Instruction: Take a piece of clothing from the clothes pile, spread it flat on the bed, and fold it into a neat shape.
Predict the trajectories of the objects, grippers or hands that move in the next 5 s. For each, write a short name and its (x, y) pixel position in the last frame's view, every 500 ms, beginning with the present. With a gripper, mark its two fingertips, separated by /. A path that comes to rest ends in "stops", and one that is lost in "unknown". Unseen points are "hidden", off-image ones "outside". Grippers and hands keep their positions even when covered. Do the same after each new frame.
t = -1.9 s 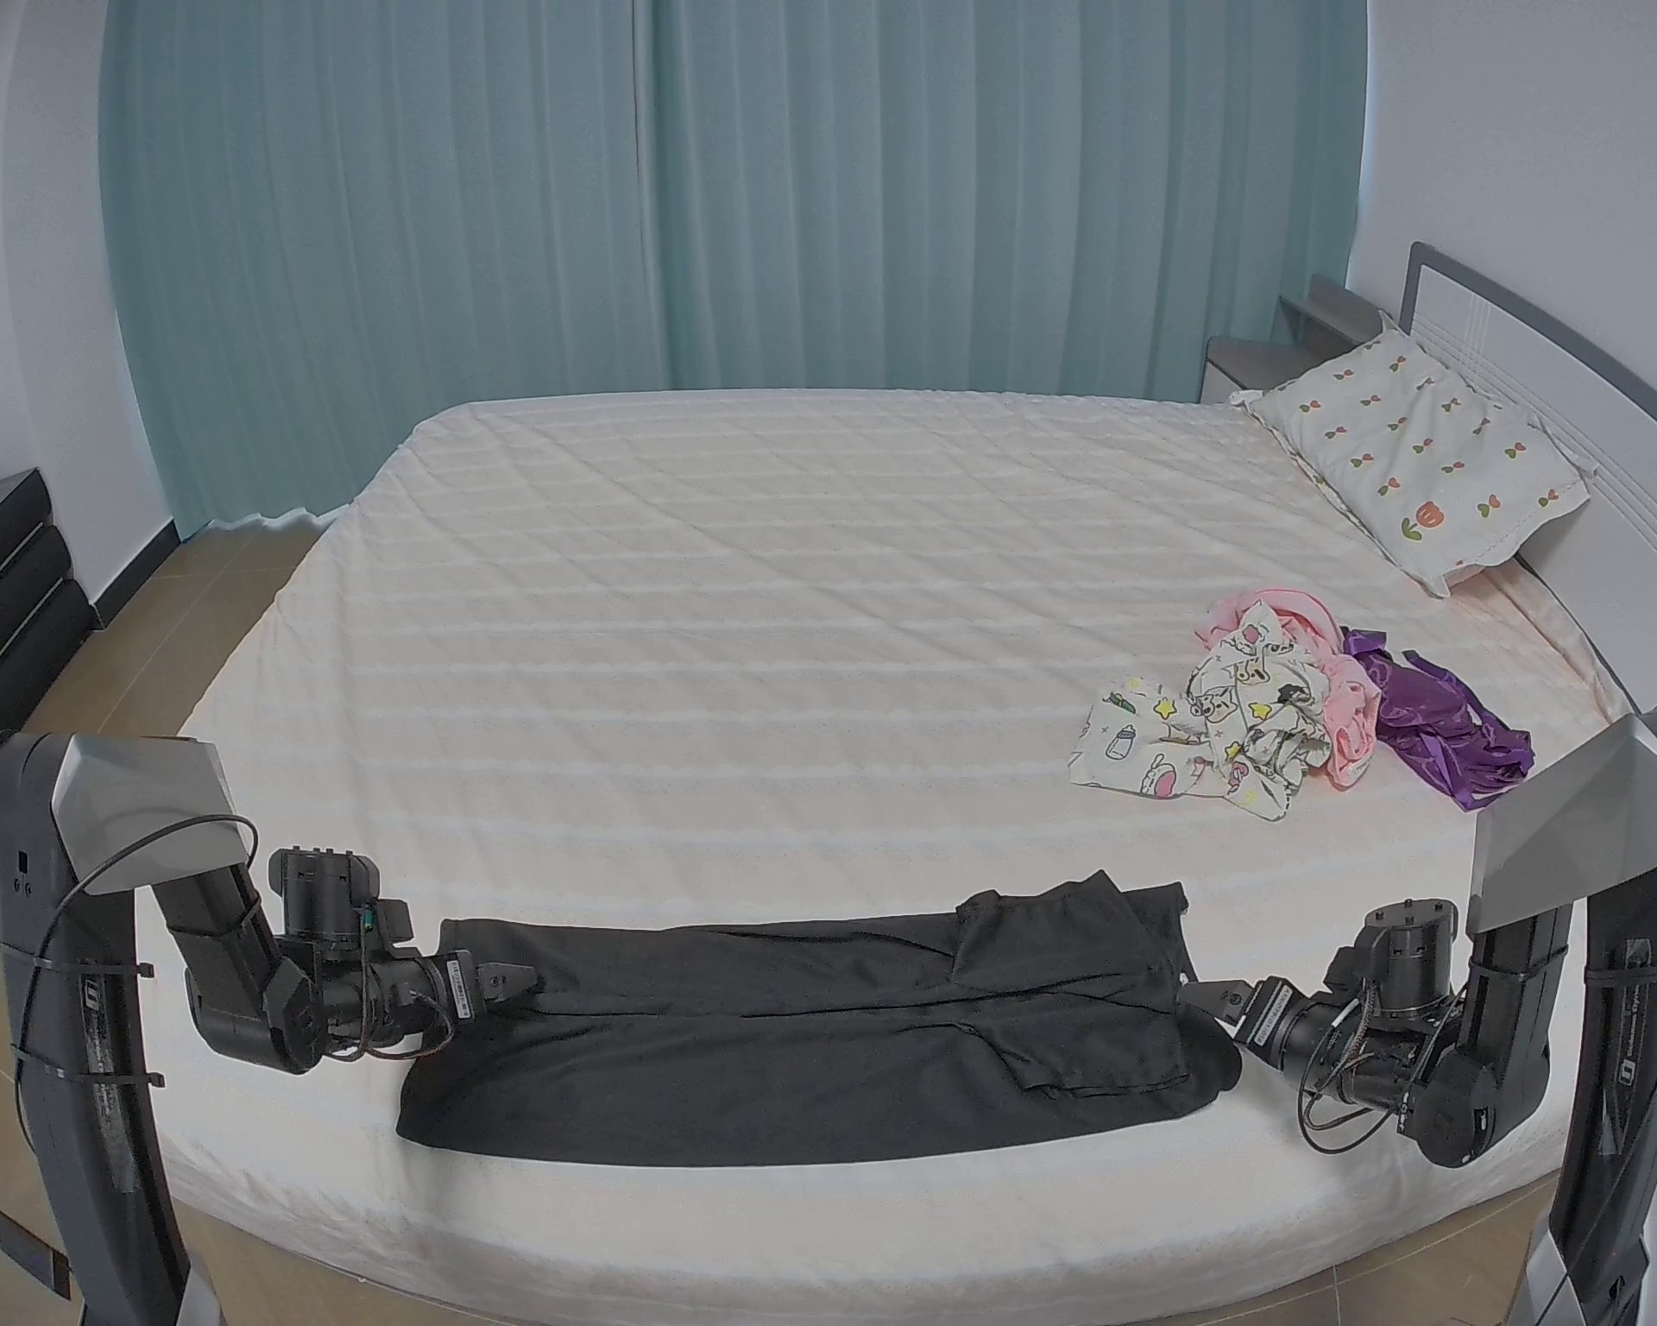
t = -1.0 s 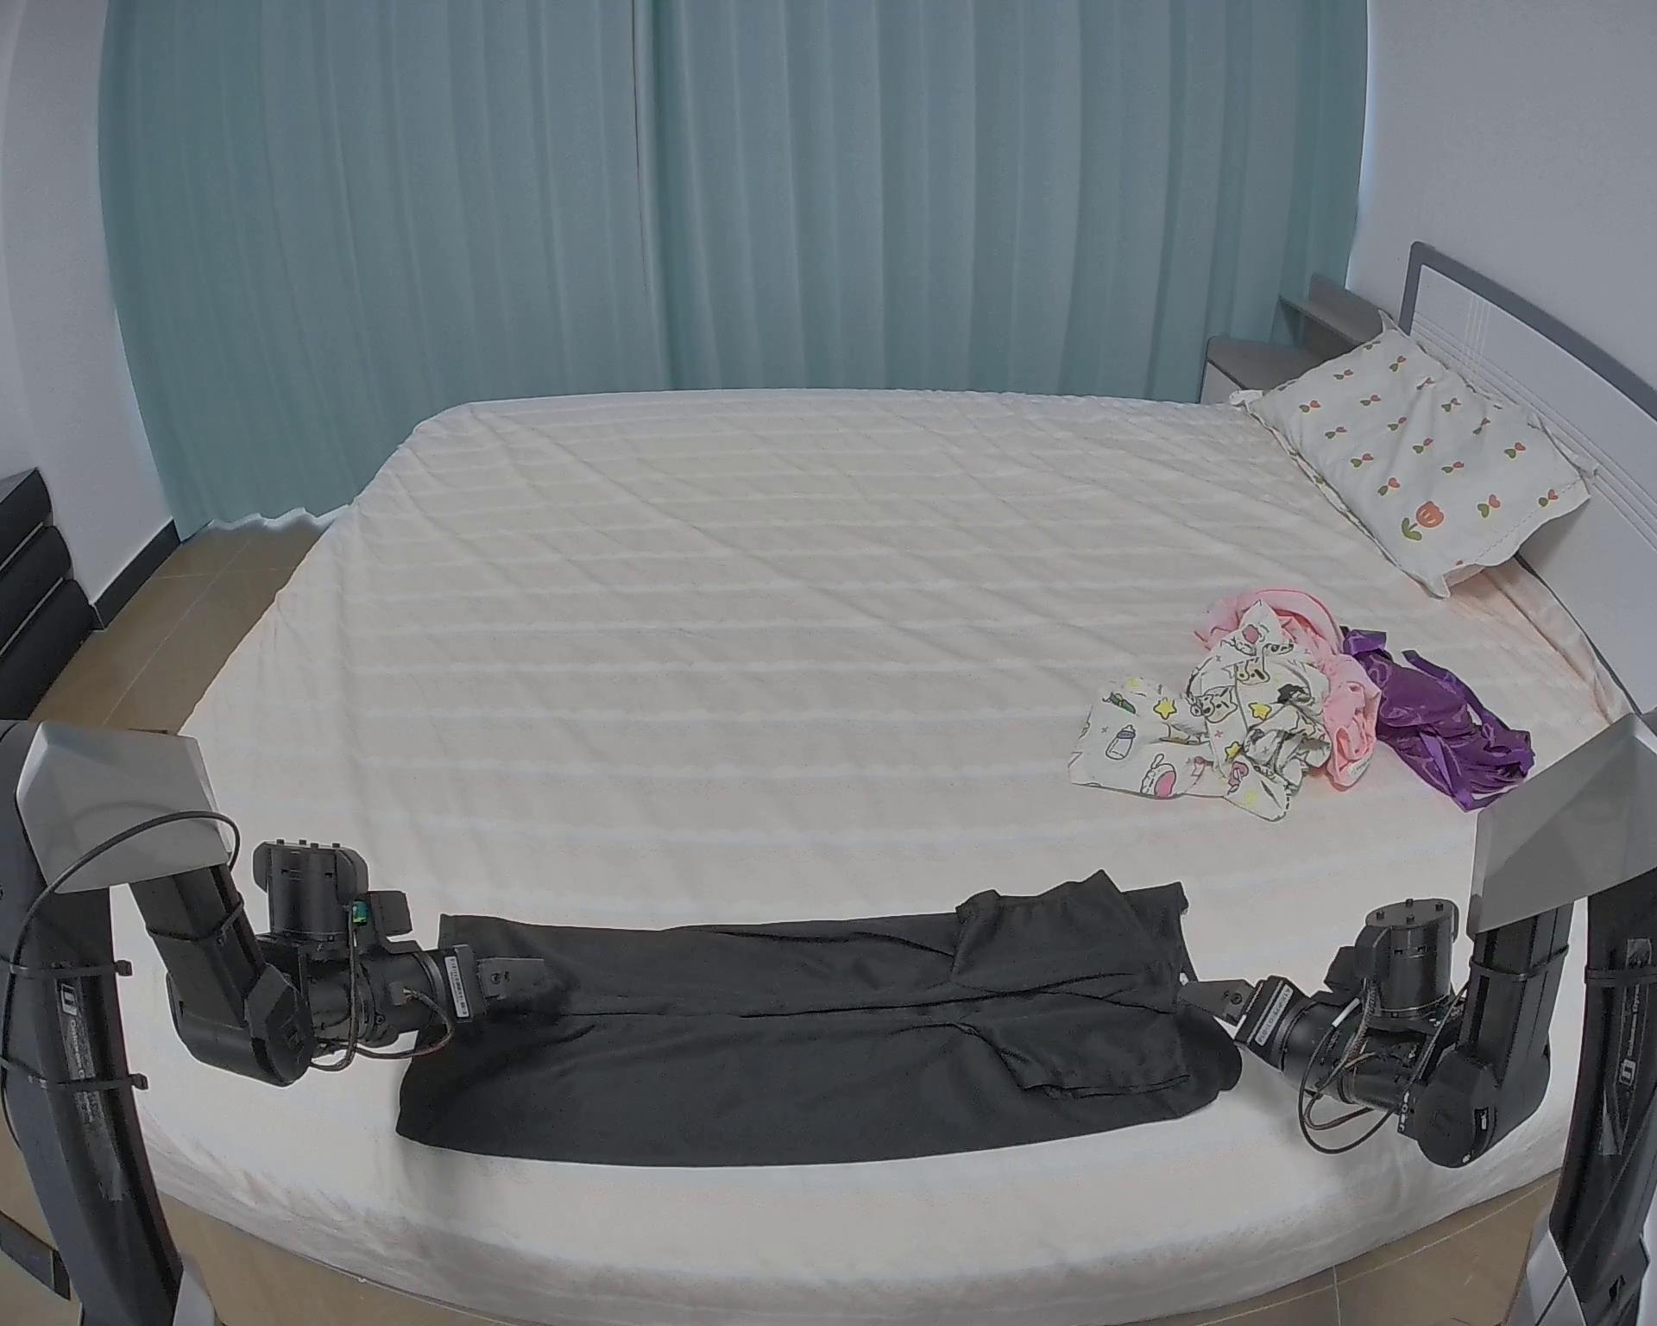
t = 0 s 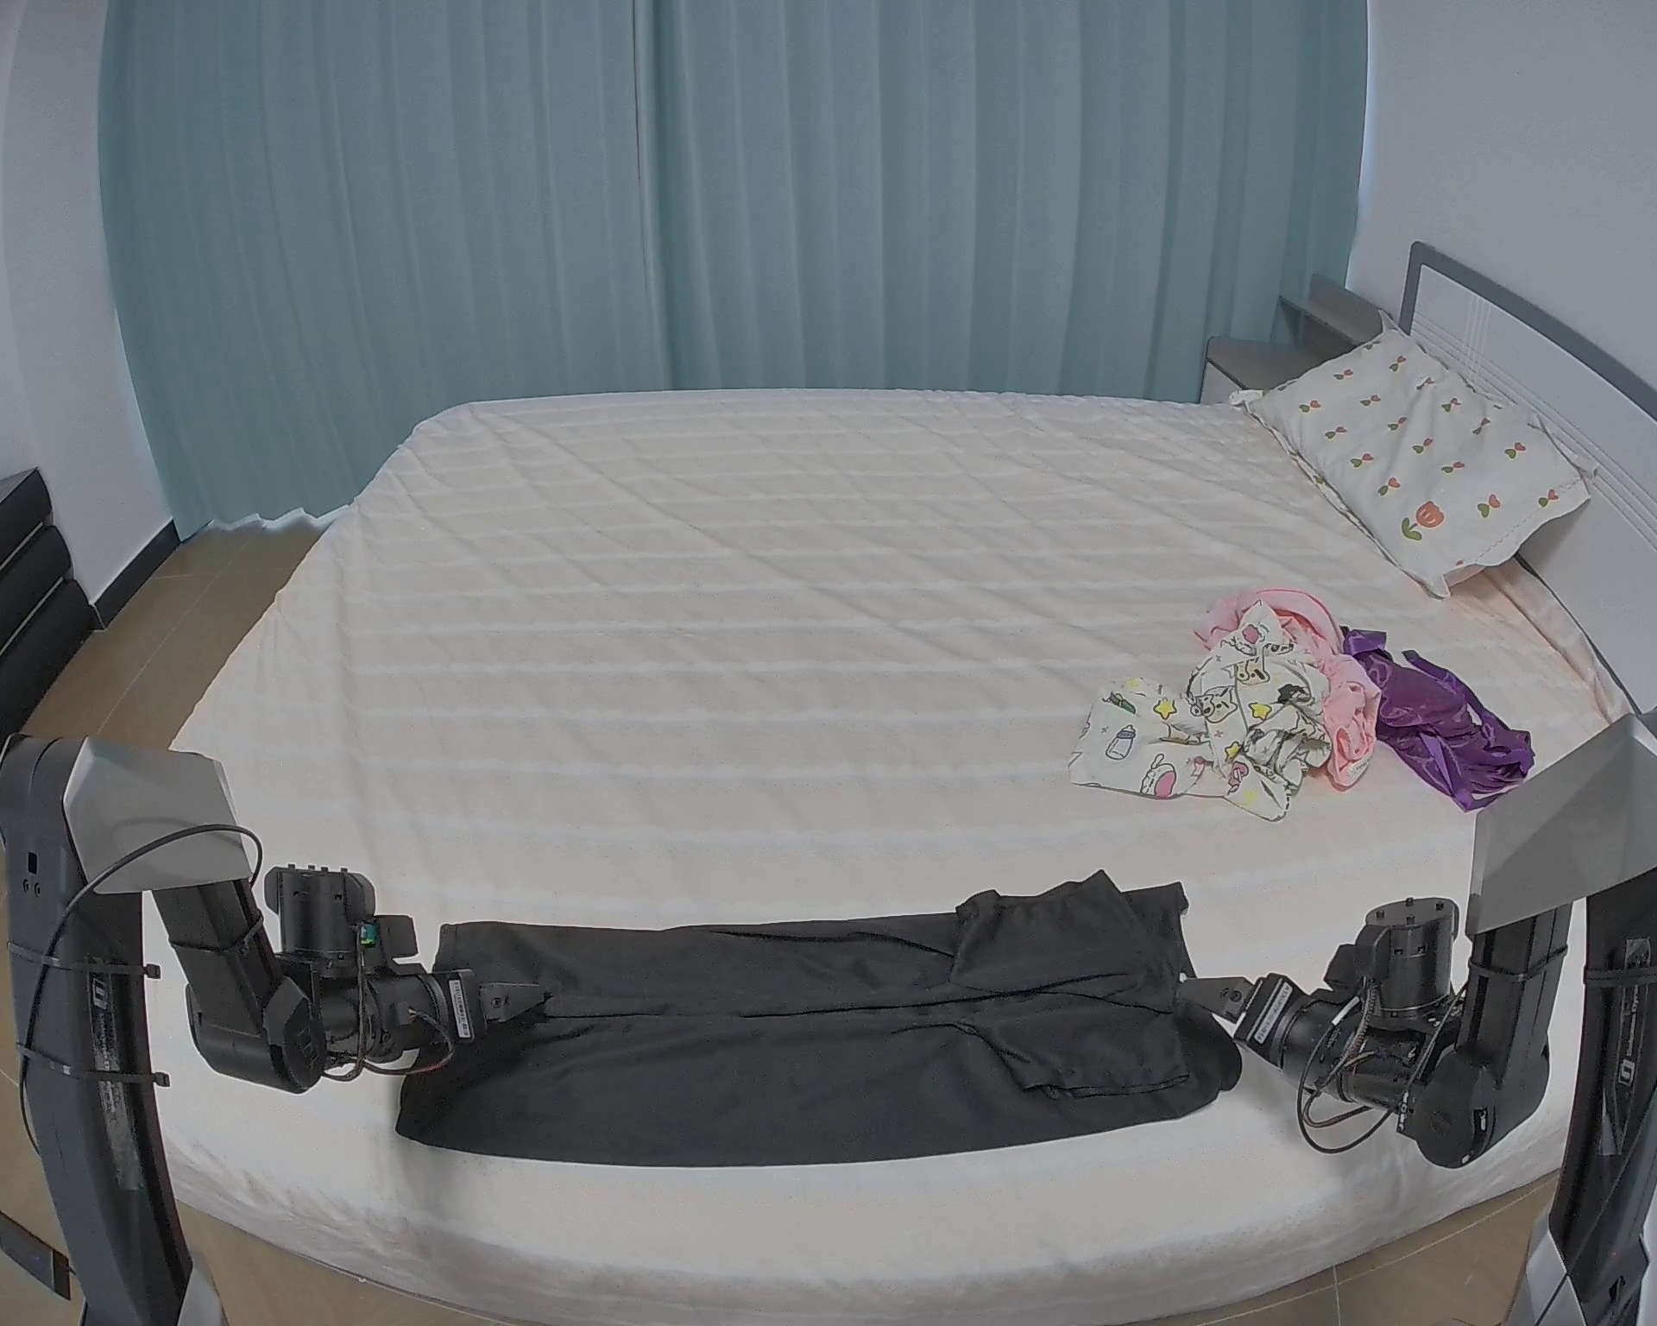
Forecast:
black shirt: (828, 1031) (828, 1031) (828, 1031) (827, 1028) (803, 1029) (766, 1029) (758, 1028) (763, 1029) (711, 1032) (647, 1036) (624, 1044)
robot's left gripper: (452, 999)/(537, 992) (456, 986)/(543, 982) (462, 999)/(549, 1002) (489, 1004)/(497, 1005) (439, 982)/(448, 982) (358, 941)/(365, 939) (432, 933)/(441, 930) (513, 948)/(524, 946) (597, 948)/(608, 947) (671, 955)/(683, 954) (712, 972)/(748, 963)

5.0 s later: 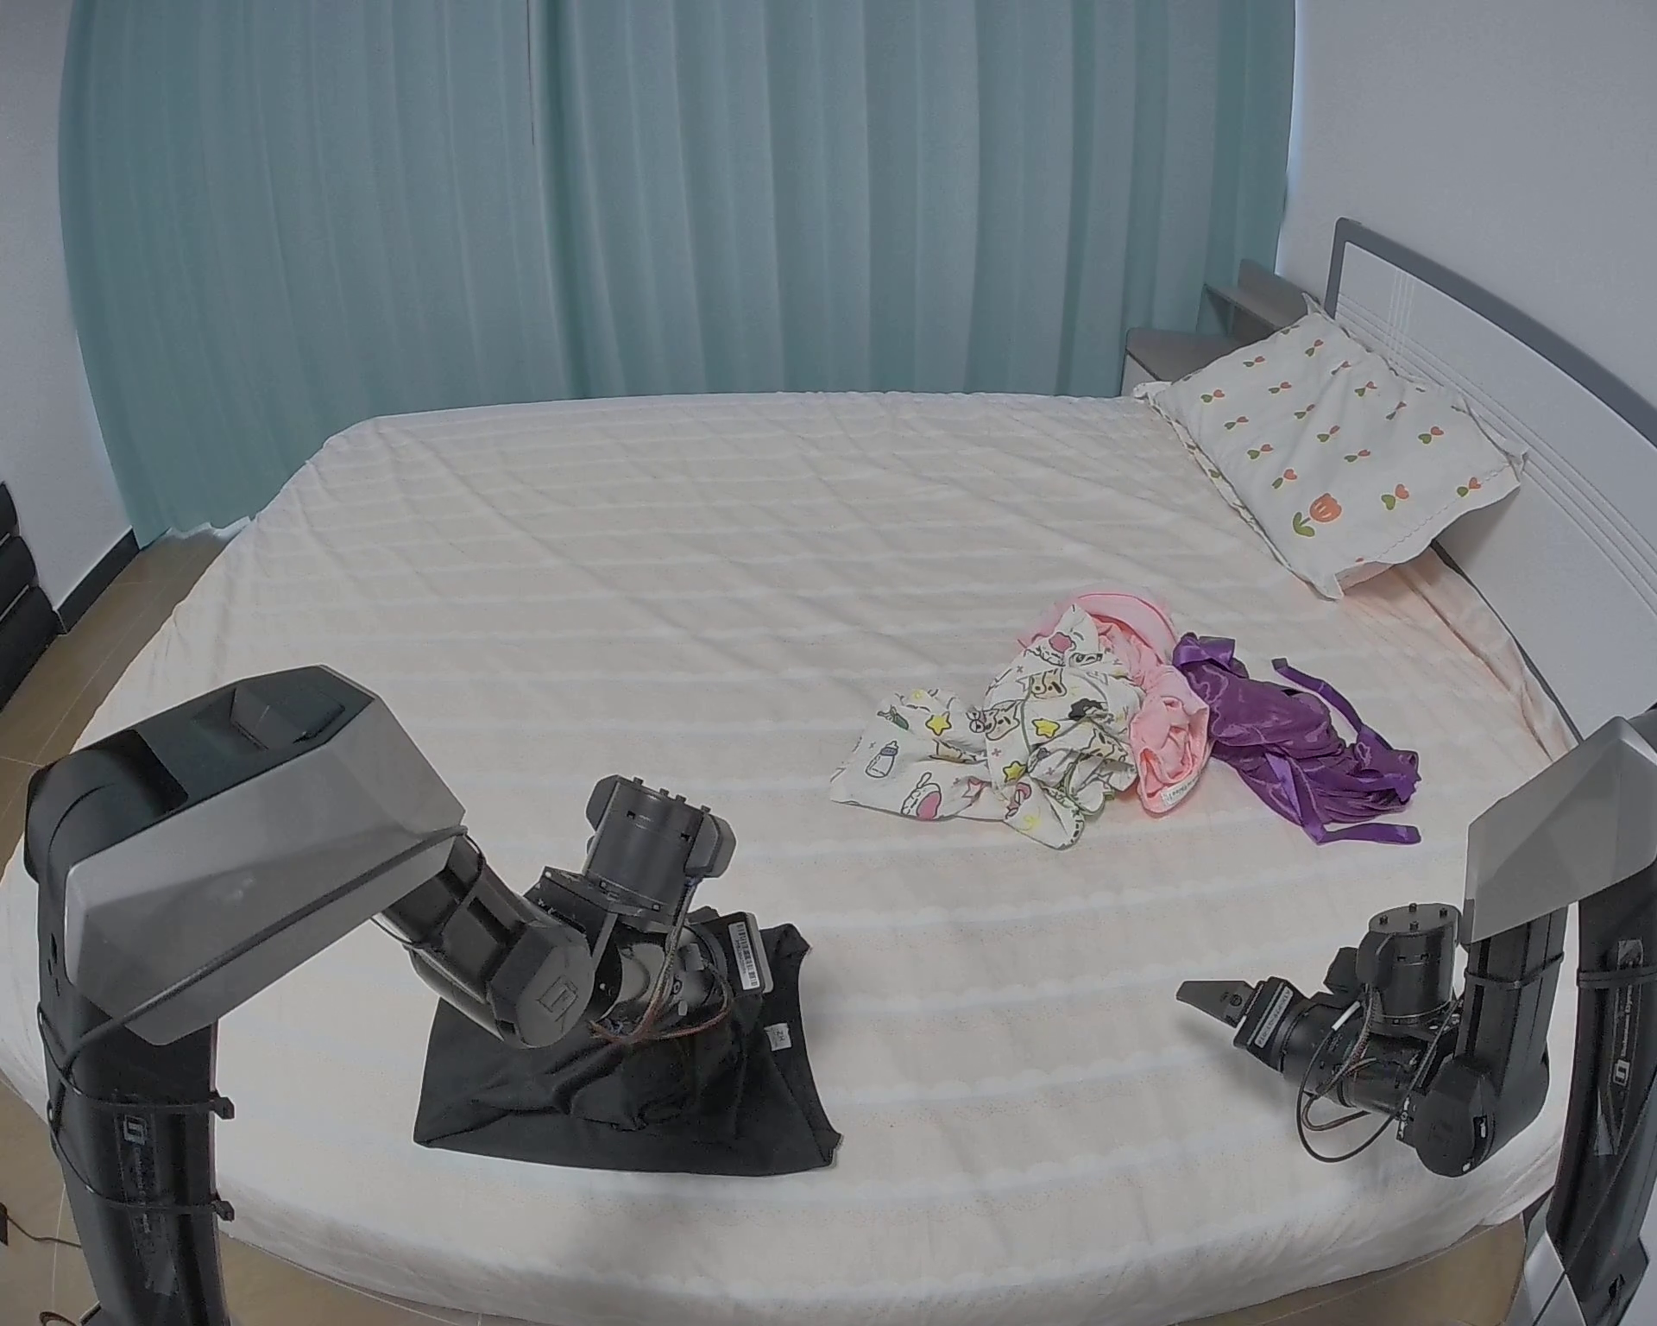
black shirt: (624, 1044) (627, 1041) (627, 1015) (621, 1002) (678, 1002) (798, 1005) (846, 1016) (886, 1025) stops
robot's left gripper: (712, 972)/(748, 963) (691, 970)/(812, 928) (606, 1035)/(721, 975) (556, 1048)/(658, 978) (514, 1037)/(599, 957) (506, 1030)/(581, 944) (503, 1021)/(572, 935) (505, 1035)/(575, 950) stops
robot's right gripper: (1185, 988)/(1251, 1038) (1184, 990)/(1250, 1041) (1179, 995)/(1246, 1044) (1171, 1001)/(1239, 1050) (1134, 972)/(1208, 1018) (986, 940)/(1078, 979) (866, 922)/(968, 957) (912, 887)/(1004, 929) (1003, 854)/(1085, 904) (1012, 869)/(1092, 916) (1083, 848)/(1087, 851)

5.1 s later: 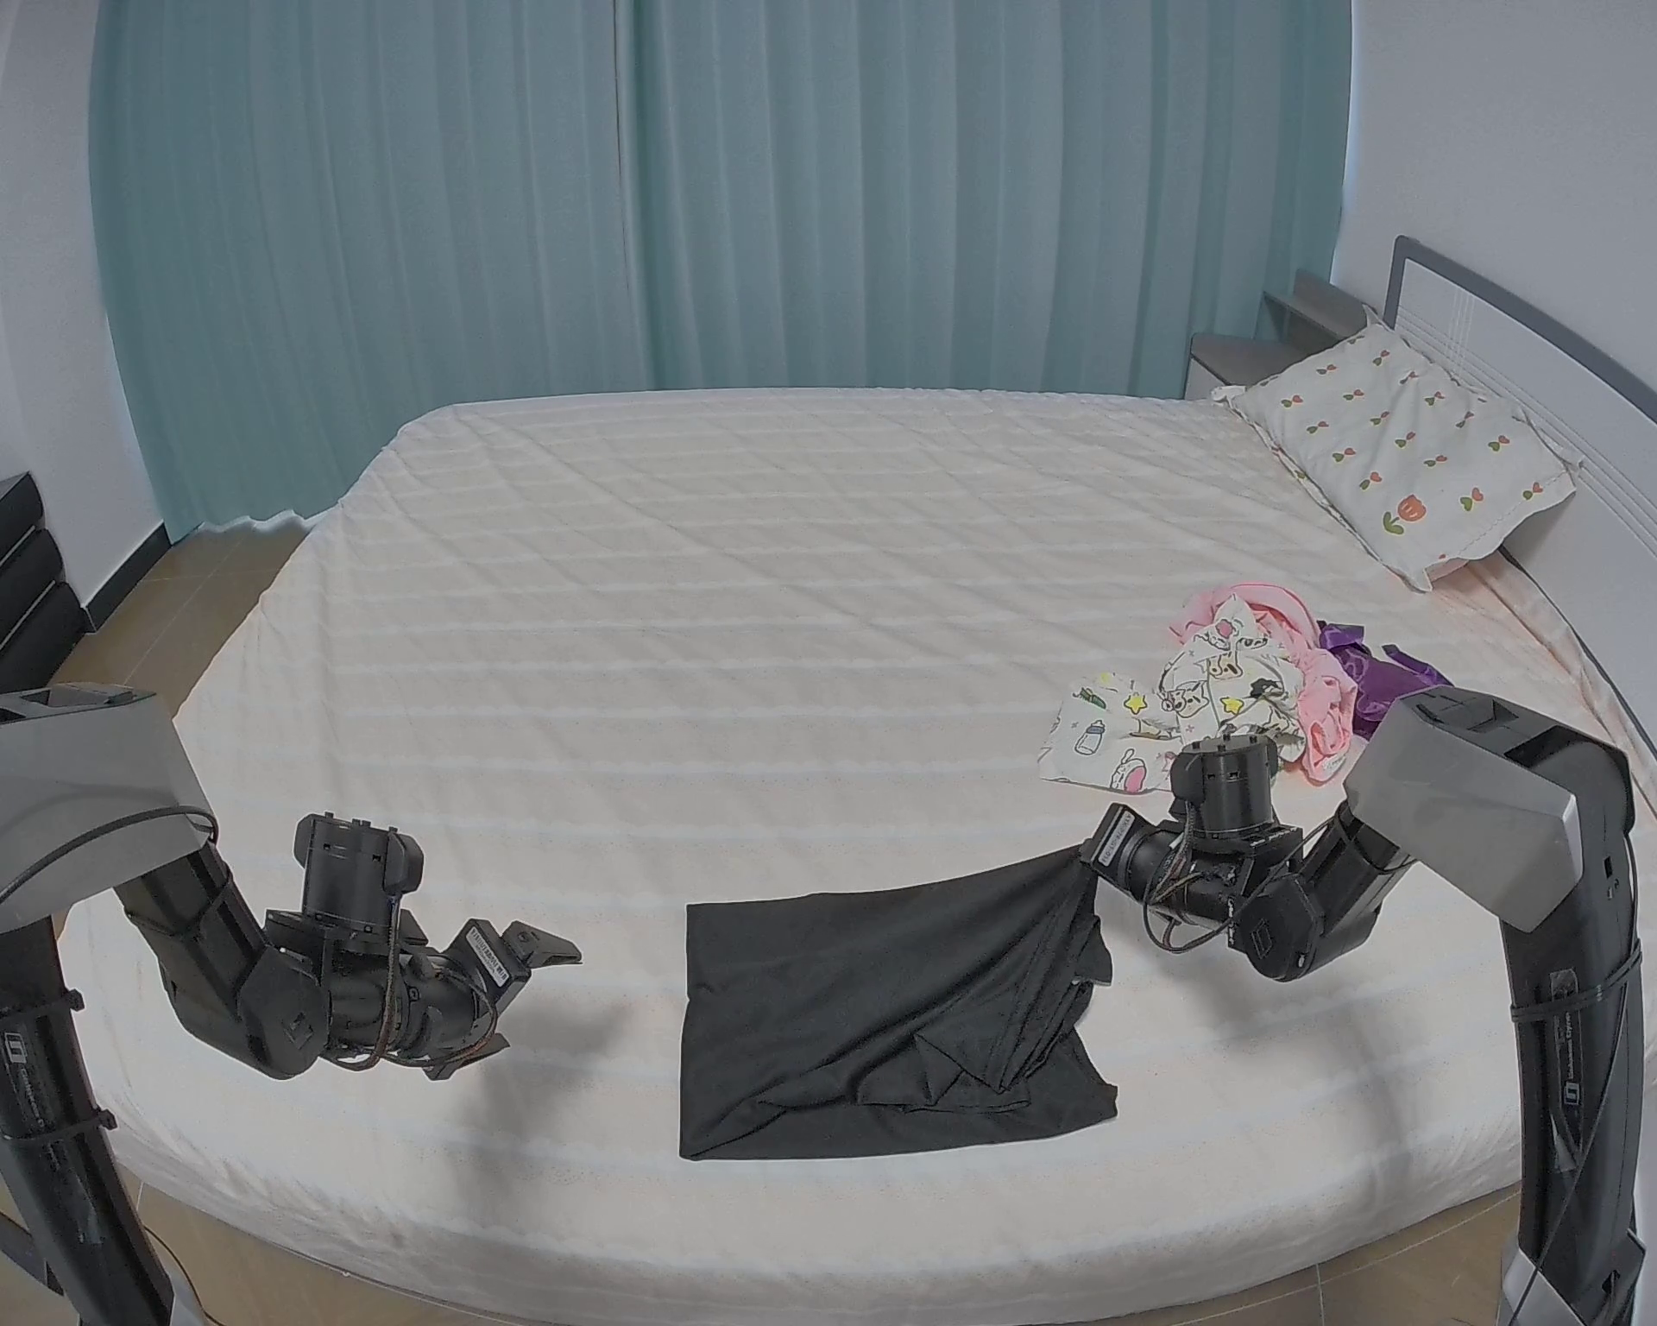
robot's right gripper: (1086, 846)/(1090, 848) (1060, 839)/(1136, 893) (977, 1004)/(1073, 1037) (936, 1026)/(1035, 1053) (995, 1061)/(1007, 1064) (1031, 1086)/(1037, 1087) (1112, 1106)/(1118, 1106) (1148, 1120)/(1153, 1120) (1109, 1053)/(1207, 1058) (1061, 881)/(1142, 923) (1079, 879)/(1084, 883)

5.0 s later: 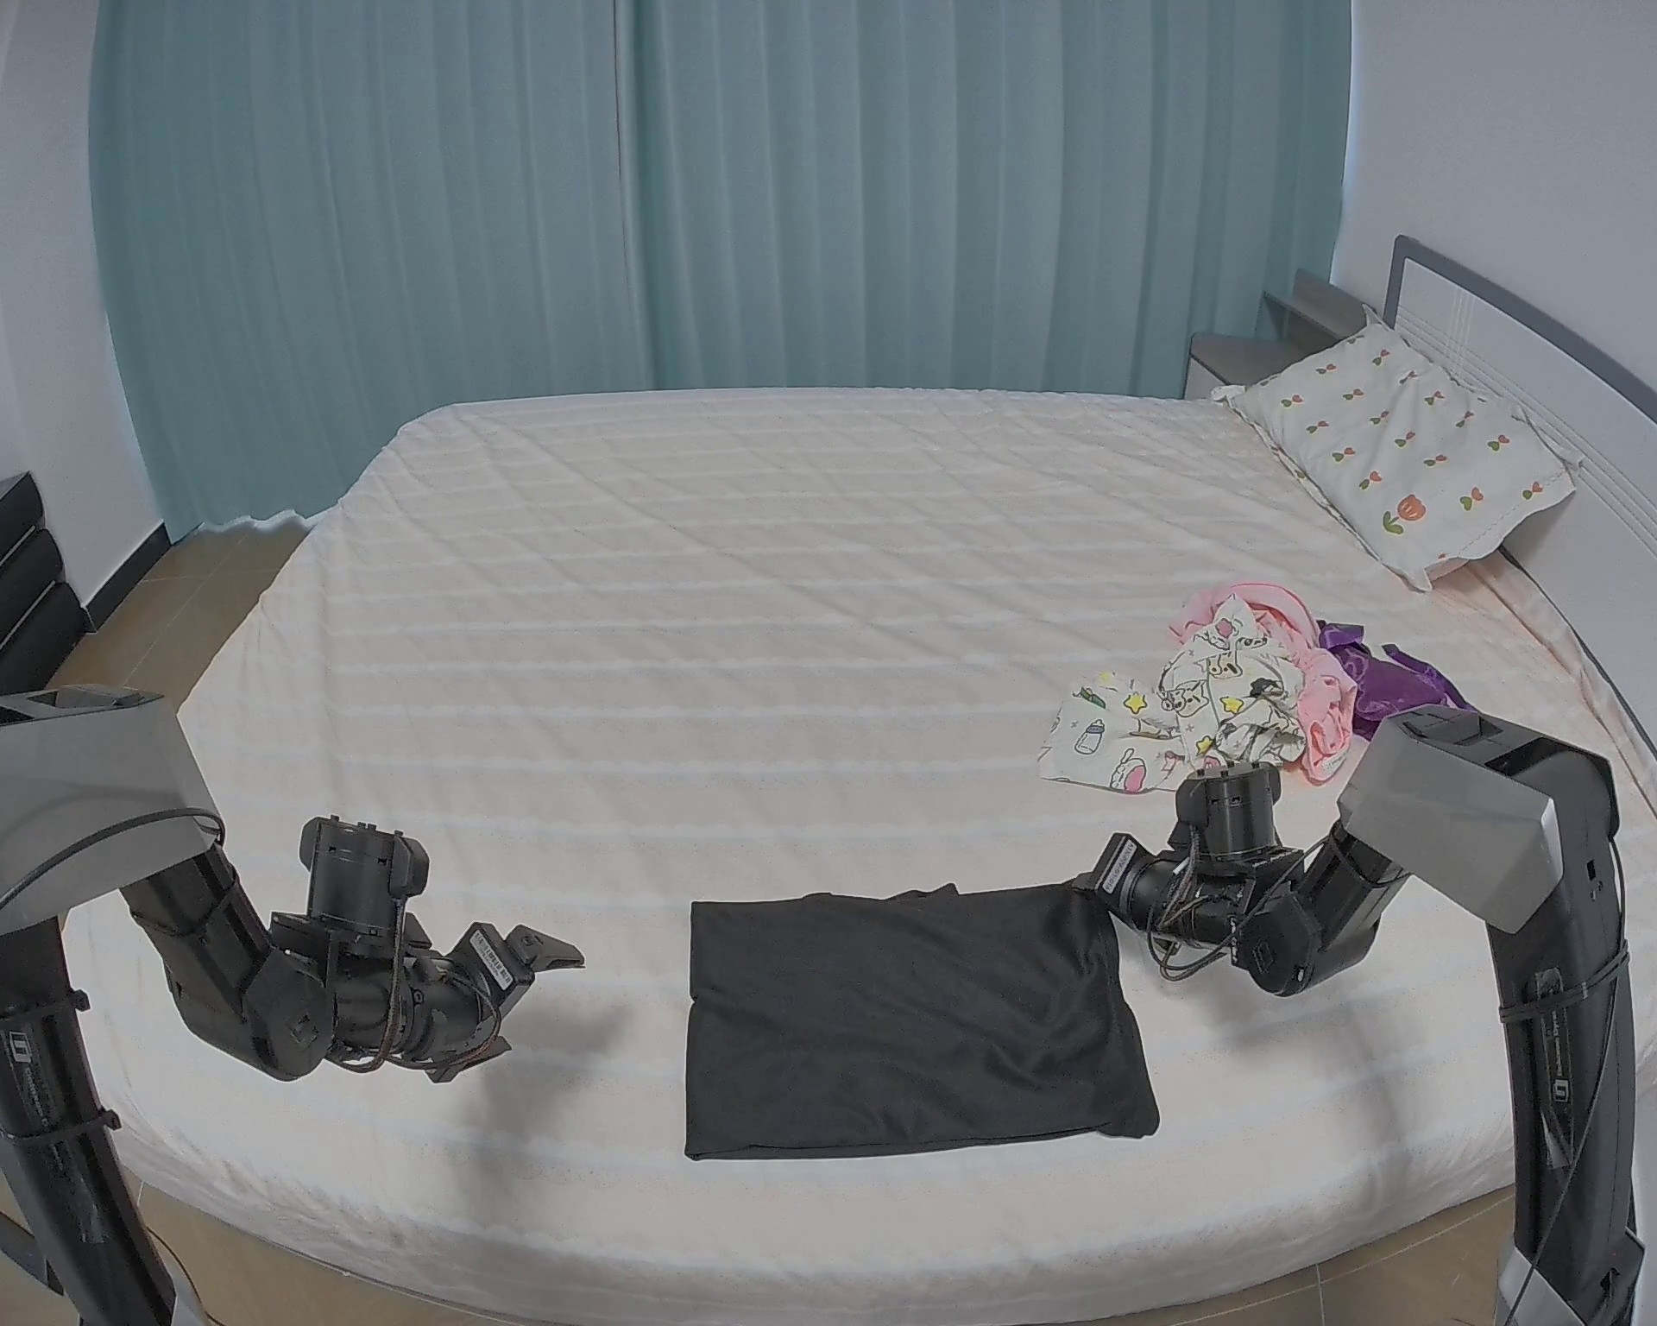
black shirt: (911, 1020) (914, 1018) (914, 1018) (914, 1018) (913, 1014) (910, 996) (909, 979) stops
robot's right gripper: (1079, 879)/(1084, 883) (1091, 871)/(1094, 874) (1071, 848)/(1134, 905) (1096, 970)/(1174, 1017) (1071, 1054)/(1158, 1079) (1065, 1067)/(1152, 1088) (1087, 1055)/(1145, 1072) (1133, 1083)/(1137, 1084) (1107, 1057)/(1189, 1078) (1074, 943)/(1152, 977) (1020, 923)/(1097, 956)

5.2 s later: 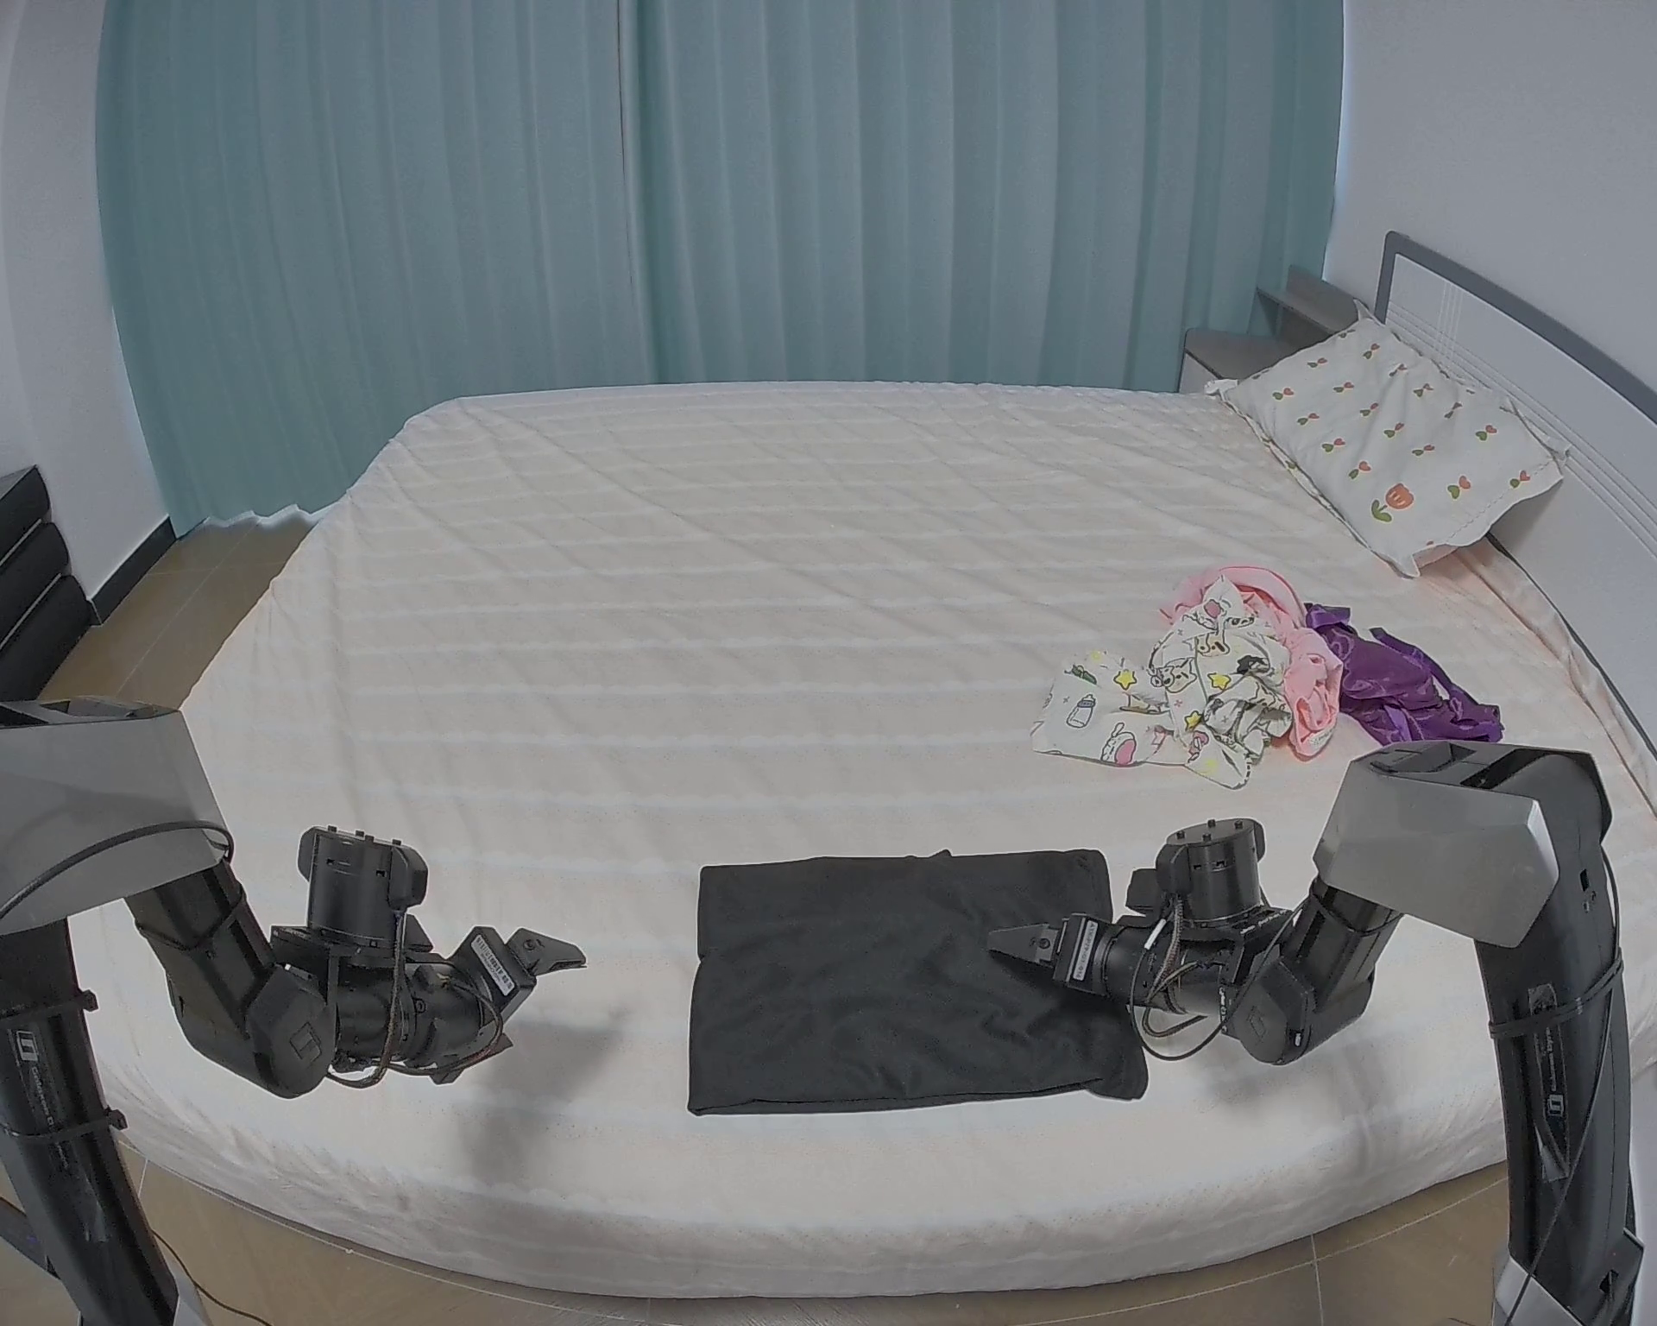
black shirt: (911, 982) (911, 982) (909, 983) (906, 987) (909, 992) (923, 995) (942, 998) (948, 1001) (947, 1009) stops
robot's right gripper: (996, 935)/(1075, 961) (951, 961)/(1030, 972) (943, 973)/(998, 978) (971, 980)/(980, 982) (1014, 974)/(1023, 976) (1034, 975)/(1042, 977) (1061, 972)/(1069, 975) (1063, 979)/(1071, 981) (1036, 966)/(1092, 984) (1088, 901)/(1152, 942) (1086, 901)/(1144, 950)

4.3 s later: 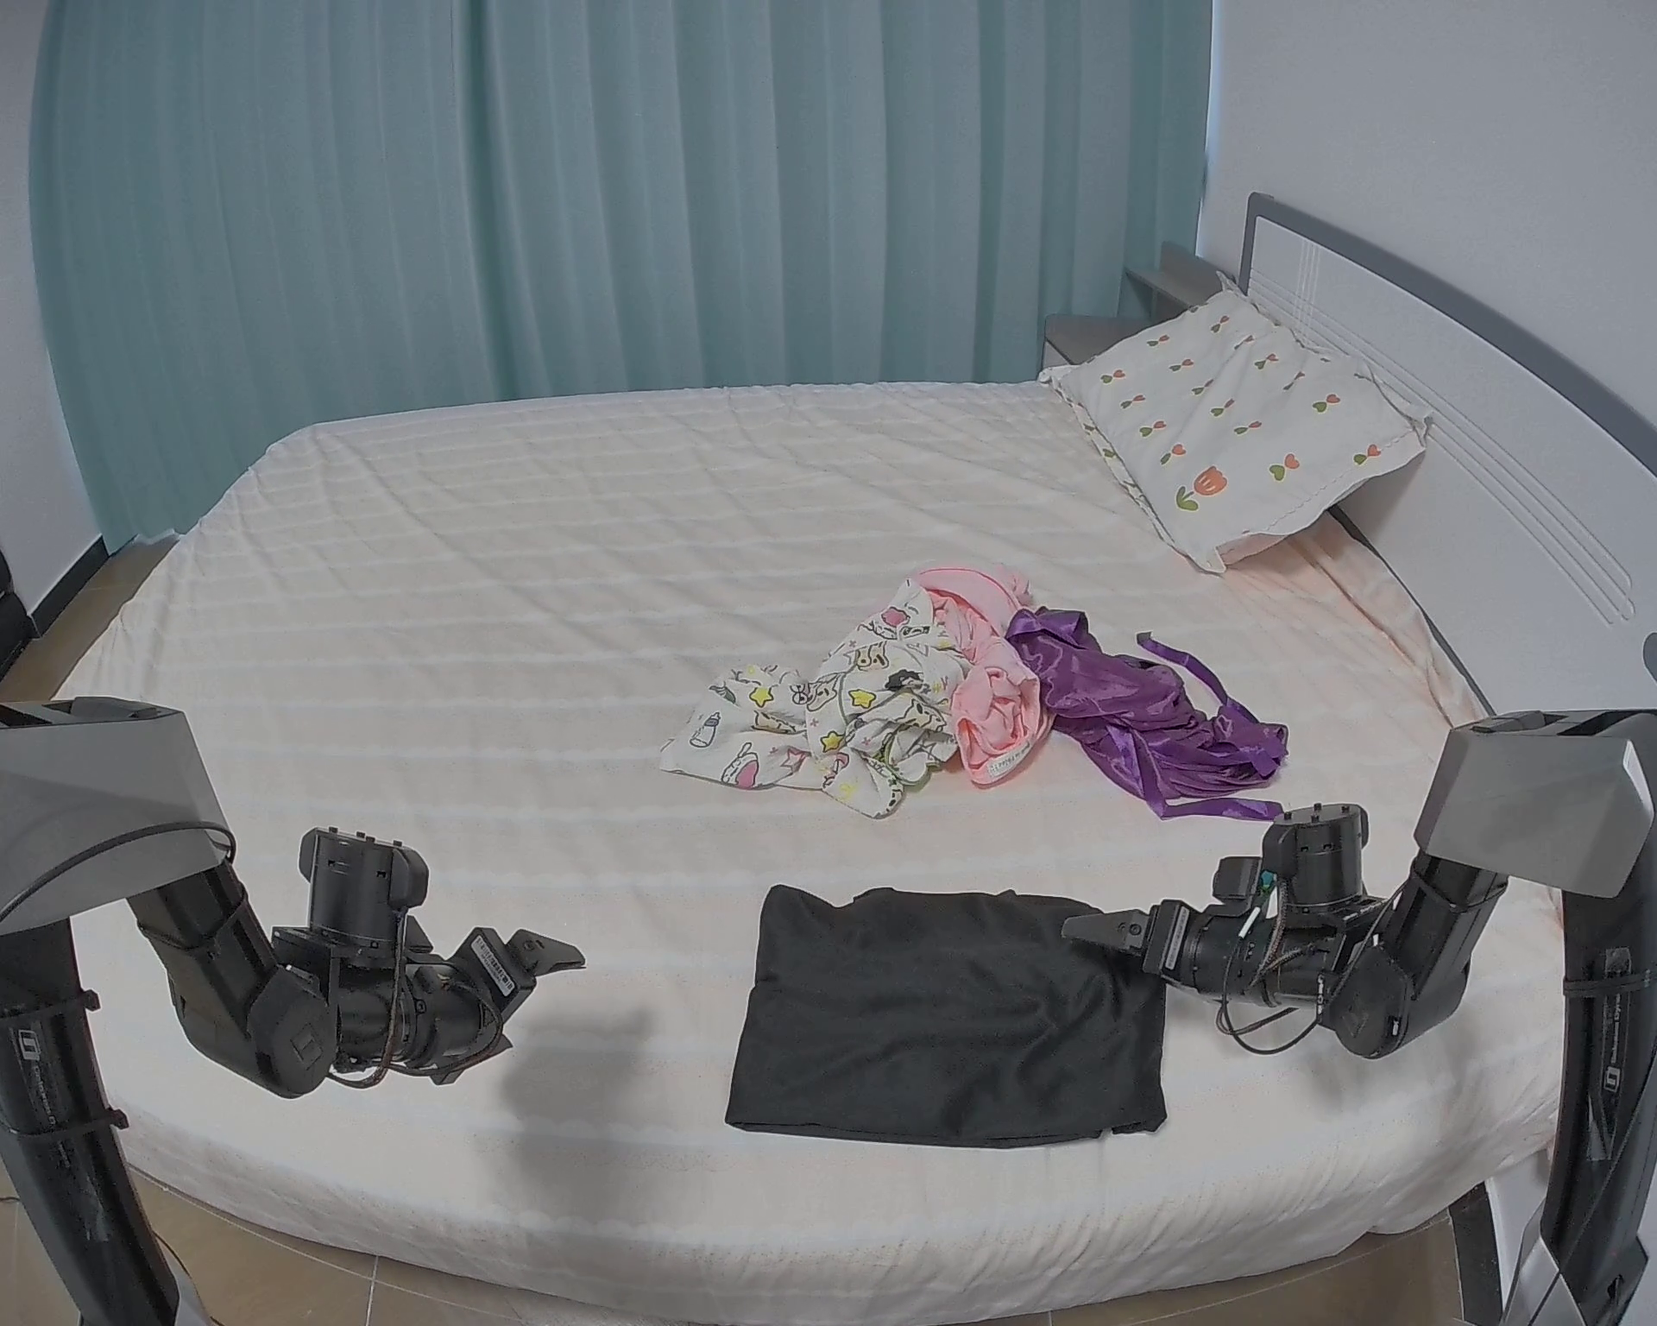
black shirt: (950, 1018) (950, 1018) (950, 1018) (950, 1018) (950, 1018) (950, 1018) (952, 1017) (956, 1016) (957, 1009) (955, 994) (953, 979)
robot's right gripper: (1069, 925)/(1136, 958) (1089, 901)/(1149, 952) (1136, 921)/(1141, 925) (1149, 917)/(1153, 920) (1105, 899)/(1168, 954) (1118, 926)/(1138, 943) (1145, 919)/(1148, 922) (1149, 915)/(1155, 920) (1141, 890)/(1207, 944) (1131, 982)/(1202, 1027) (1147, 1044)/(1153, 1047)

